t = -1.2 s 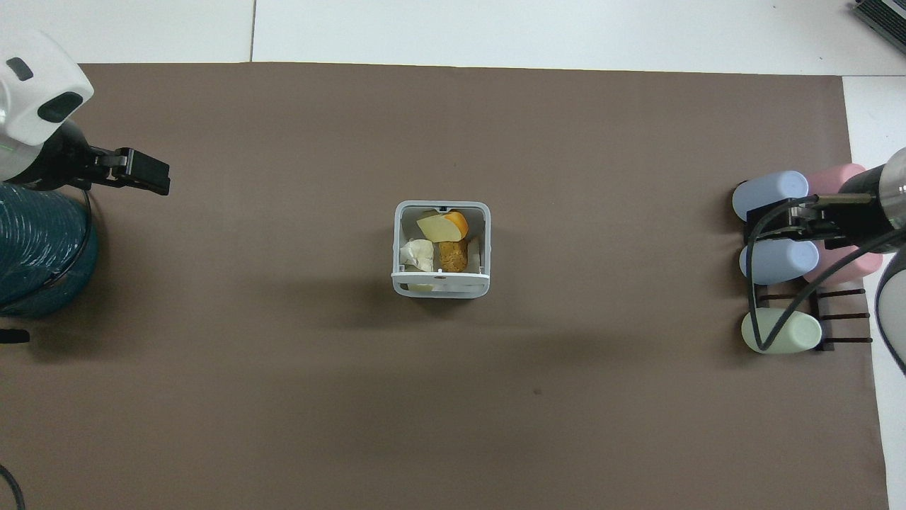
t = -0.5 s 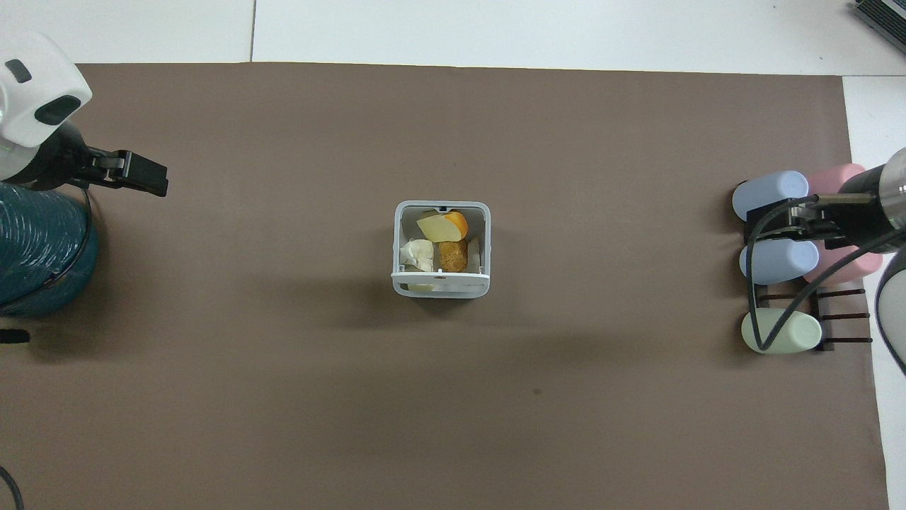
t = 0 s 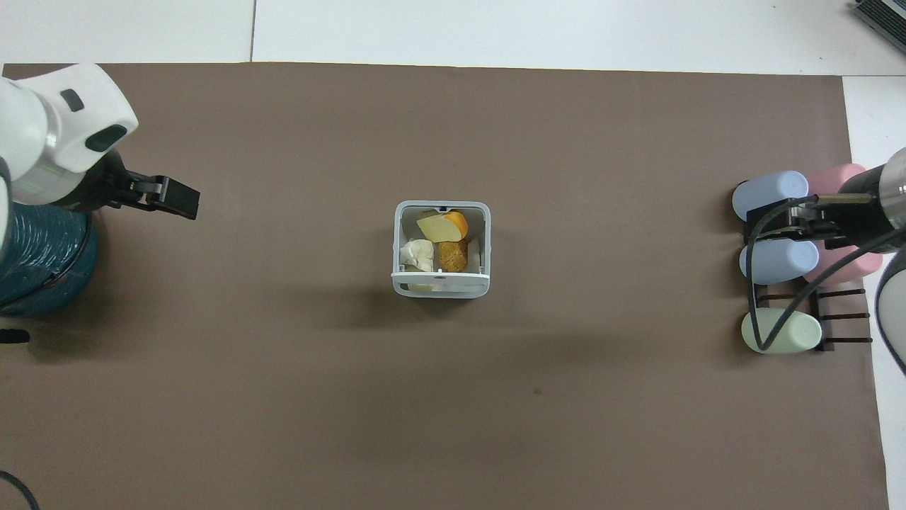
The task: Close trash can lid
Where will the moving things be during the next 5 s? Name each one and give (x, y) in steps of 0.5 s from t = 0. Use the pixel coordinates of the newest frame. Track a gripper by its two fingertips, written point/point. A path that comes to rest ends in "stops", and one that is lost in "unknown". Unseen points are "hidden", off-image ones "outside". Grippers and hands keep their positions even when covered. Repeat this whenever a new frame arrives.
white trash can lid: (440, 283) (440, 283) (440, 283) (440, 283) (441, 264) (442, 251) stops
robot's left gripper: (188, 207)/(118, 197) (295, 276)/(246, 272) (388, 324)/(359, 323) (428, 308)/(415, 308) (438, 257)/(437, 258) (439, 236)/(438, 236) (447, 234)/(446, 234) (423, 234)/(422, 234) (286, 218)/(283, 218) (127, 234)/(111, 232) (62, 247)/(22, 244)

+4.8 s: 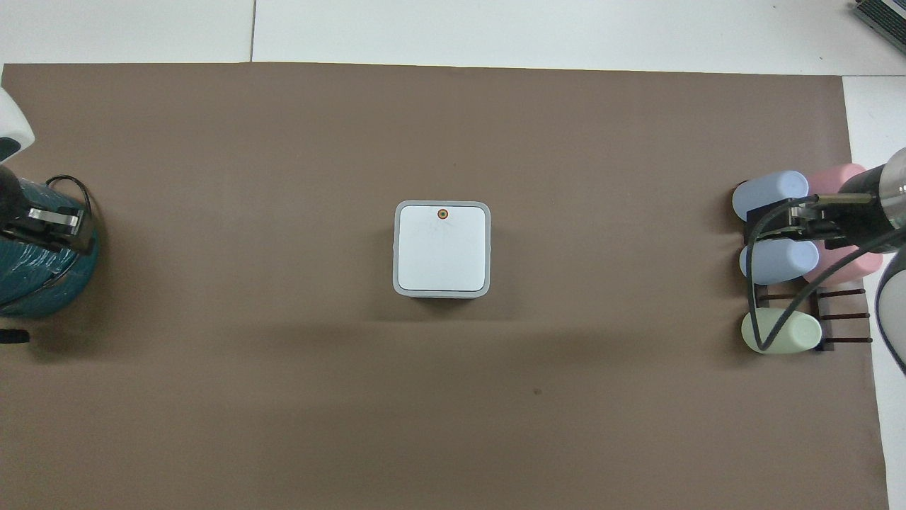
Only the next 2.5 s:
robot's left gripper: (86, 244)/(57, 241) (64, 238)/outside (114, 217)/(35, 207) (117, 212)/(39, 203) (119, 213)/(42, 205) (91, 218)/(13, 214)

